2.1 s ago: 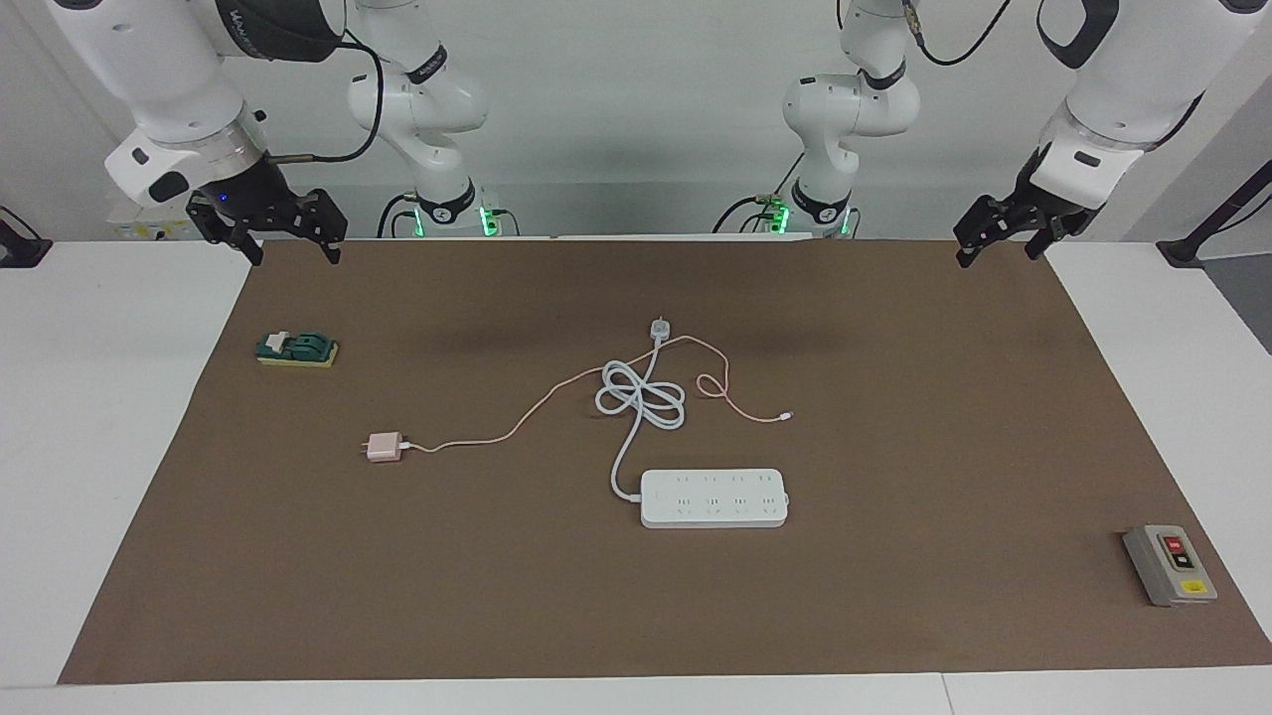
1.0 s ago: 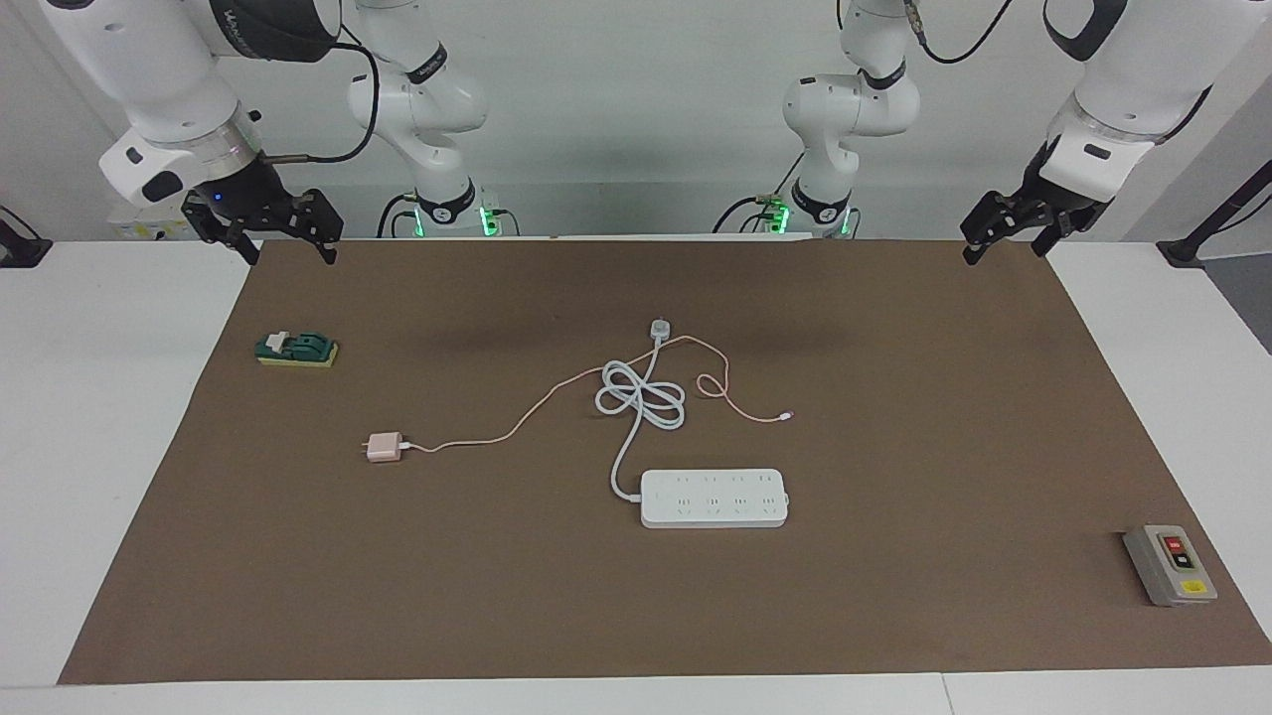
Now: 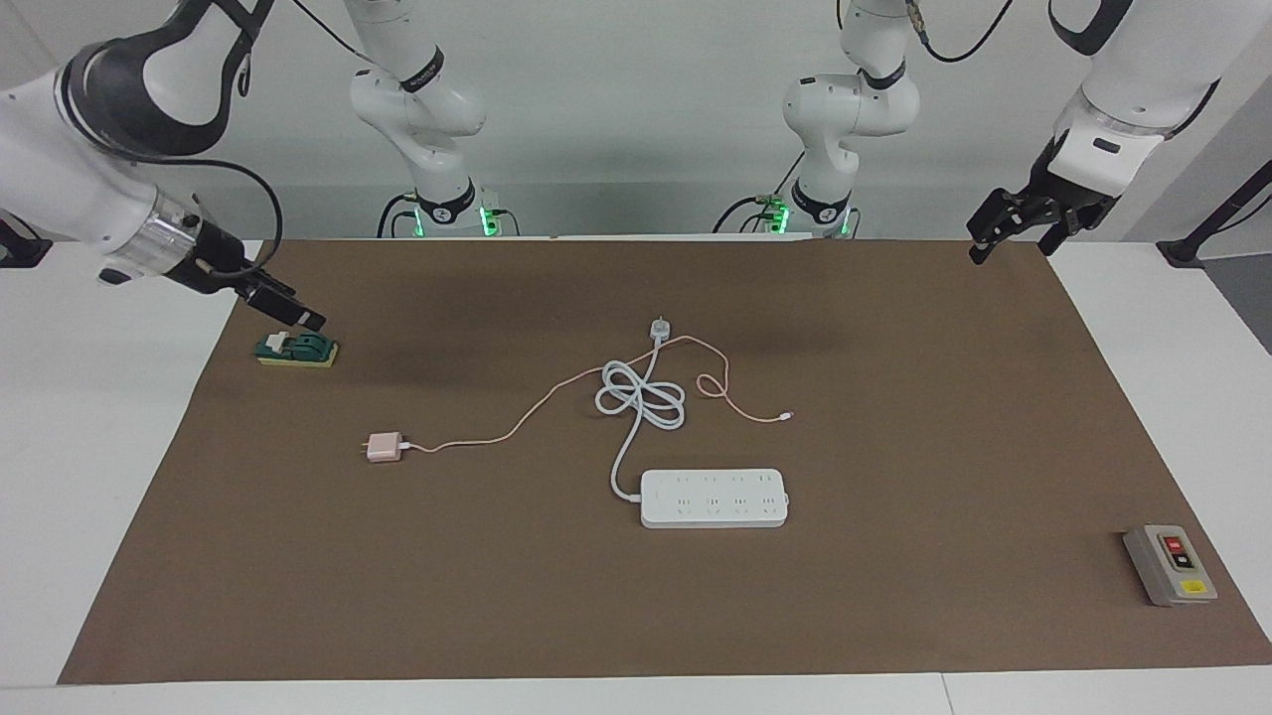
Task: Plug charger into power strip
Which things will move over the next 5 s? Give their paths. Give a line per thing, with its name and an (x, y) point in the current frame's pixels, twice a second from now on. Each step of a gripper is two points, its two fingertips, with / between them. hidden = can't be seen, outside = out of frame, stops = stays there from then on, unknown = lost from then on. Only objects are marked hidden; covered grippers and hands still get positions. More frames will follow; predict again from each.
pink charger with cable: (384, 447) (384, 447) (384, 447) (384, 447) (384, 447) (391, 444) (403, 440) (423, 430) (513, 407) (671, 364) (727, 348)
robot's left gripper: (982, 257)/(1045, 249) (984, 258)/(1047, 248) (984, 258)/(1047, 248) (984, 258)/(1047, 248) (984, 258)/(1047, 249) (985, 258)/(1047, 249) (985, 258)/(1047, 249) (981, 258)/(1045, 250) (982, 257)/(1045, 249) (989, 257)/(1045, 249) (978, 276)/(1020, 271)
robot's right gripper: (302, 311)/(324, 341) (340, 354)/(344, 394) (361, 397)/(356, 442) (380, 412)/(377, 457) (387, 423)/(384, 469) (391, 437)/(389, 461) (399, 440)/(397, 466) (451, 412)/(452, 442) (588, 379)/(591, 411) (699, 348)/(703, 378) (731, 334)/(738, 362)

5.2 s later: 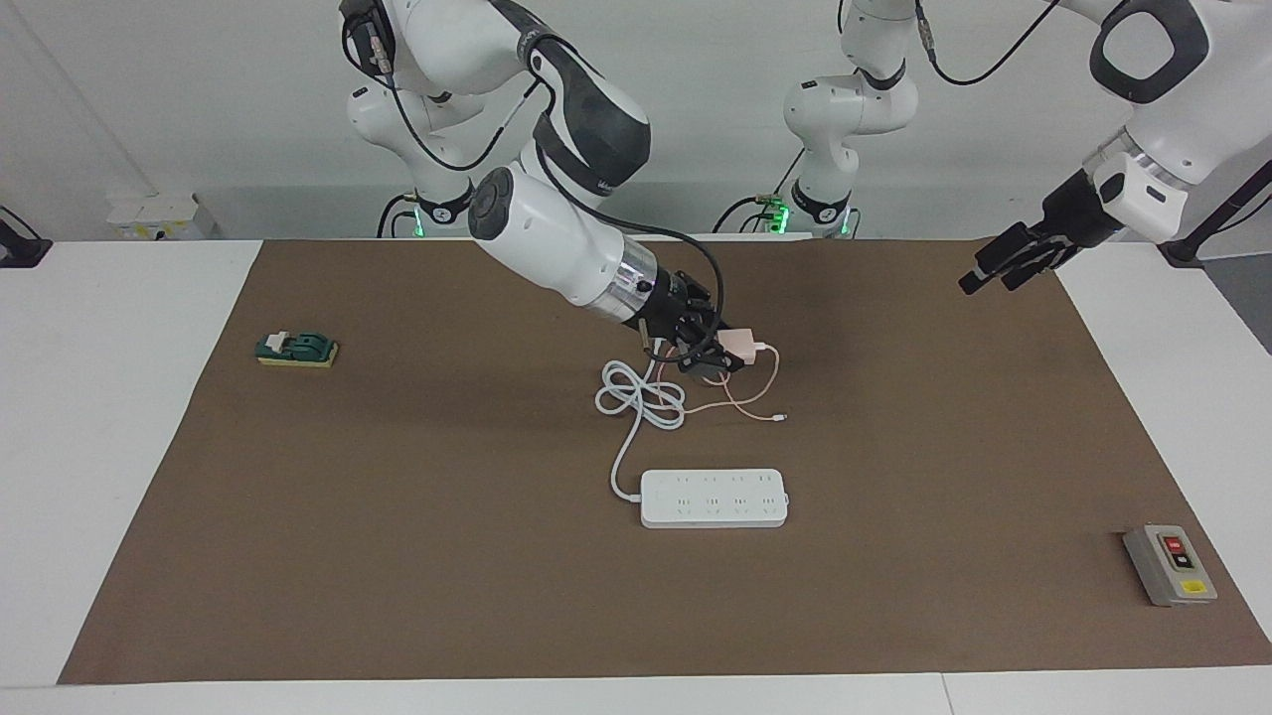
robot's left gripper: (965, 292)/(1002, 289) (932, 347)/(957, 343) (887, 337)/(920, 347) (865, 342)/(886, 350) (839, 341)/(854, 361) (806, 325)/(818, 355) (792, 325)/(800, 357) (751, 324)/(755, 358) (741, 326)/(743, 361) stops

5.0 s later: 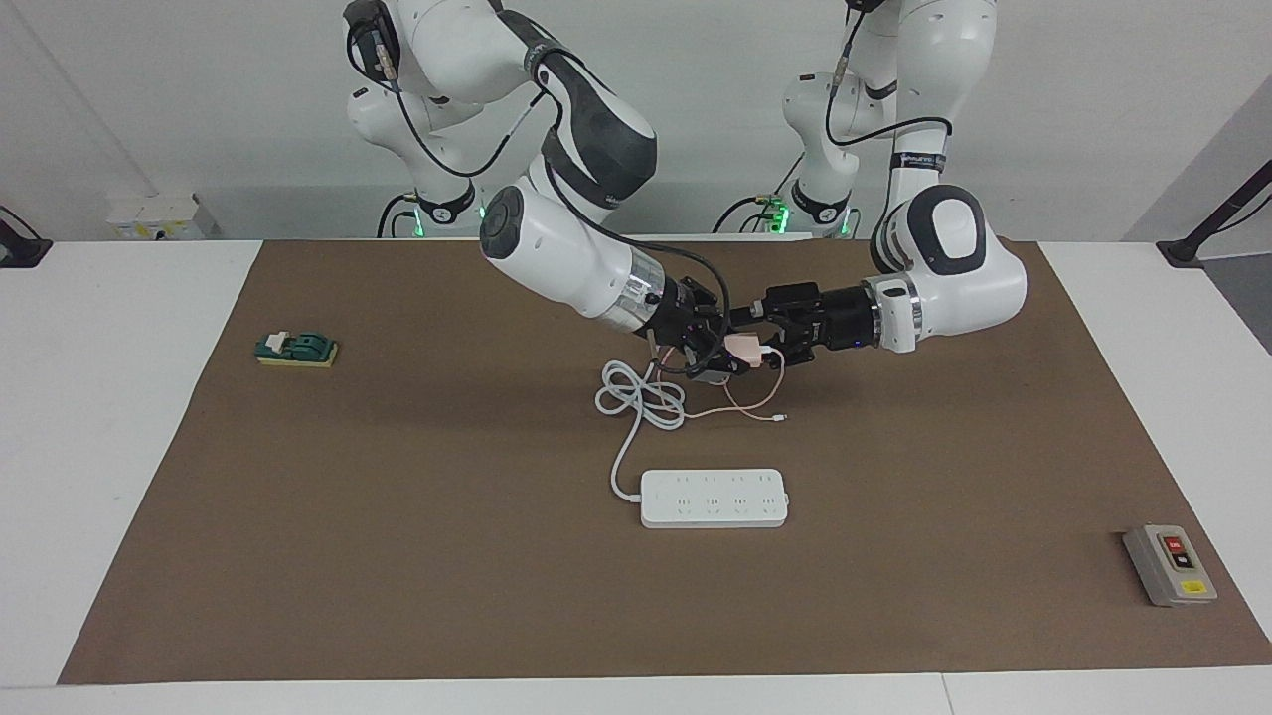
pink charger with cable: (741, 350) (741, 352) (743, 352) (744, 349) (745, 348) (747, 350) (758, 354) (803, 348) (821, 354) (824, 364) (827, 365)
robot's left gripper: (736, 323)/(738, 358) (740, 324)/(740, 358) (737, 324)/(736, 348) (742, 335)/(741, 349) (746, 335)/(745, 347) (747, 336)/(746, 347) (764, 339)/(764, 349) (809, 334)/(815, 339) (824, 353)/(828, 347) (820, 367)/(818, 353) (832, 373)/(824, 358)
robot's right gripper: (738, 340)/(745, 369) (738, 340)/(745, 369) (738, 340)/(745, 369) (739, 339)/(746, 368) (741, 338)/(748, 367) (730, 325)/(740, 381) (681, 348)/(682, 410) (571, 373)/(564, 436) (478, 396)/(507, 436) (352, 404)/(413, 414) (271, 339)/(344, 336)

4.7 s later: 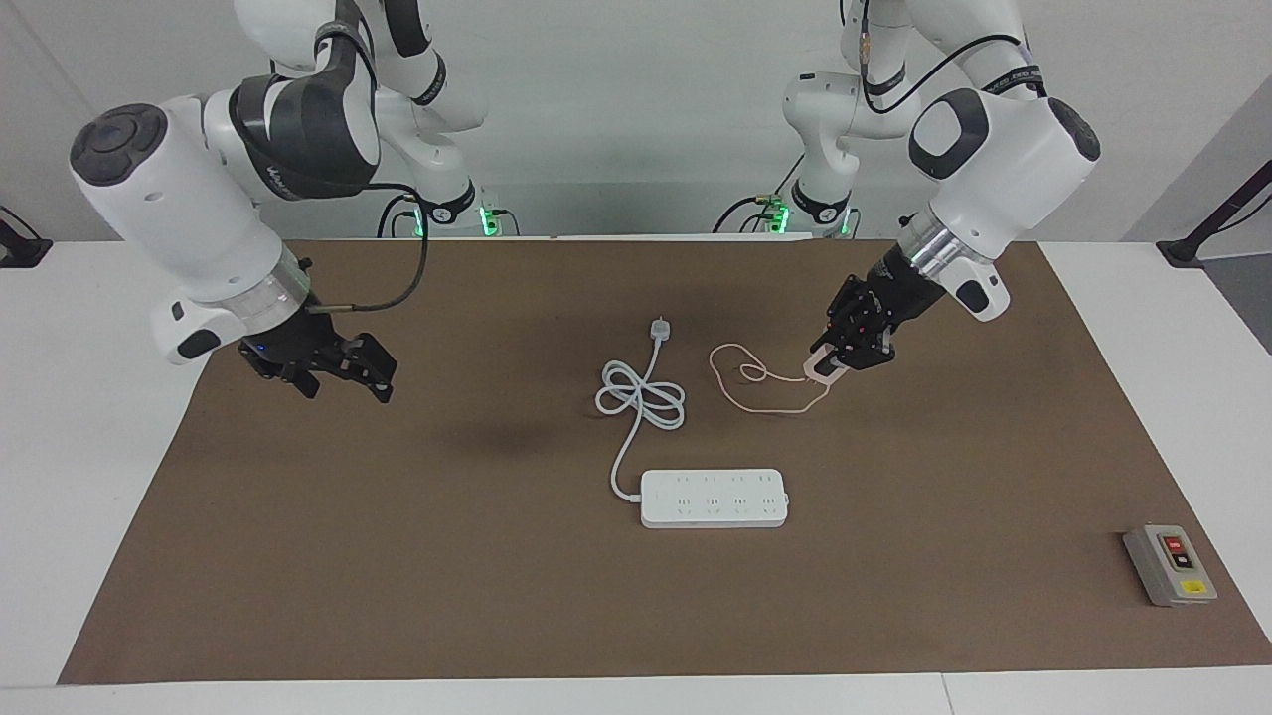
pink charger with cable: (825, 365) (828, 366) (832, 369) (816, 382) (795, 416) (778, 450) (775, 461) stops
robot's left gripper: (824, 370)/(820, 355) (834, 374)/(825, 358) (839, 381)/(829, 365) (804, 400)/(796, 385) (787, 439)/(782, 423) (779, 464)/(774, 448) (777, 469)/(772, 453) (774, 474)/(770, 458) stops
robot's right gripper: (319, 393)/(386, 397) (259, 302)/(332, 299) (270, 254)/(340, 253) (260, 253)/(332, 254) (251, 238)/(325, 239) stops

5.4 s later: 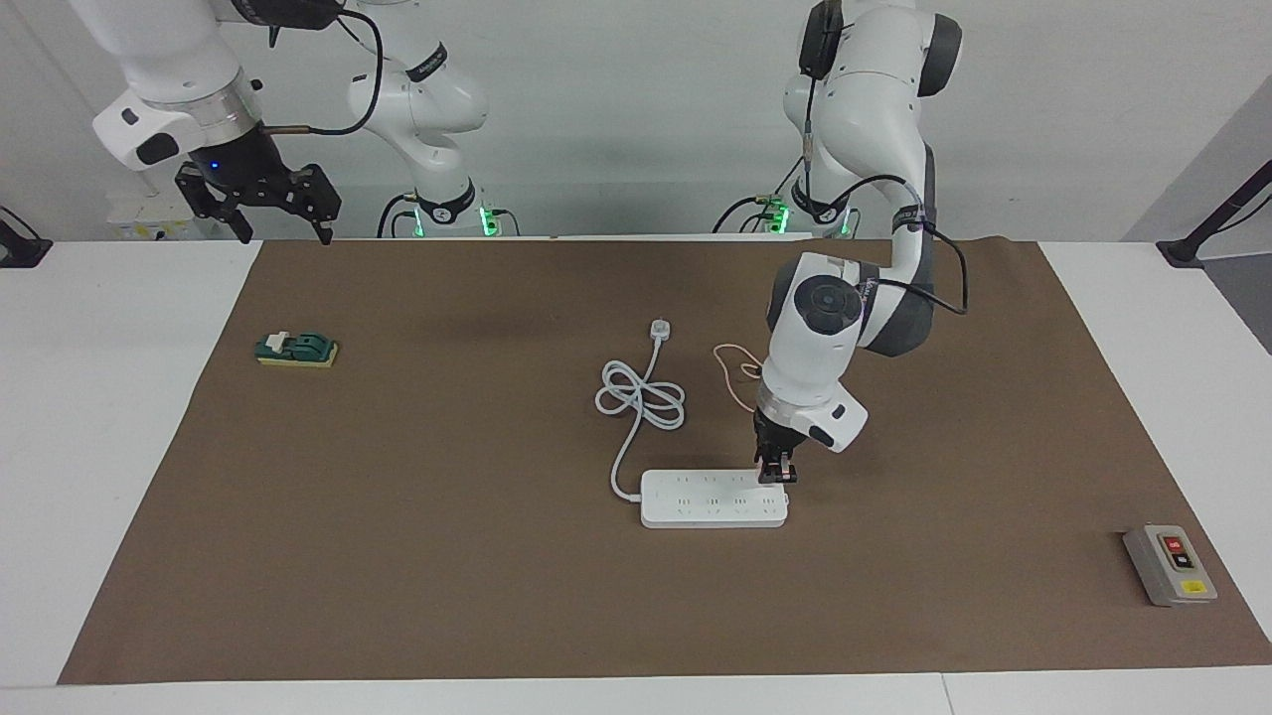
robot's left gripper: (766, 478)/(763, 462) (764, 477)/(761, 461) (763, 478)/(760, 462) (763, 479)/(760, 463) (764, 482)/(761, 465) (765, 482)/(762, 465) (773, 489)/(769, 469) (783, 505)/(773, 452) (792, 481)/(781, 426) (832, 420)/(813, 365) (876, 367)/(873, 316)

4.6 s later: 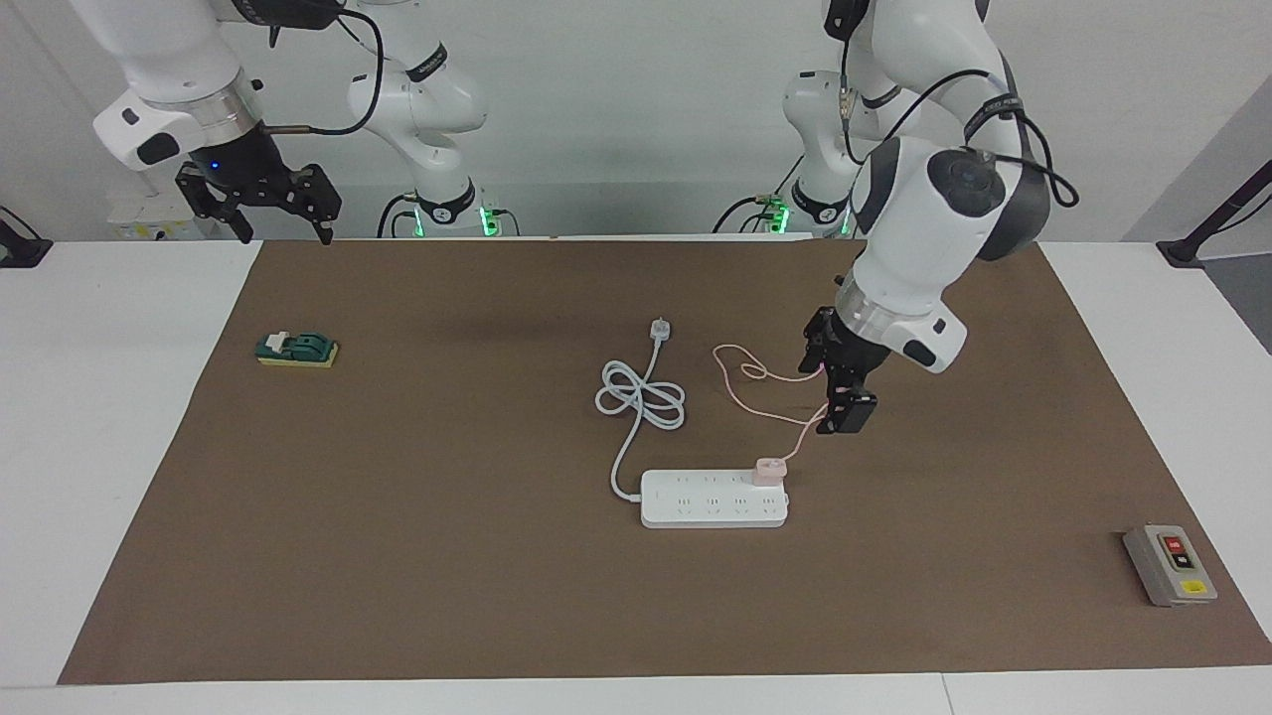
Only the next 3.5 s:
robot's left gripper: (841, 407)/(821, 352) (894, 352)/(899, 305) (947, 278)/(987, 252) (956, 246)/(1010, 227) (950, 246)/(1008, 230) (953, 245)/(1015, 235) (953, 248)/(1016, 239) (939, 272)/(1001, 264)

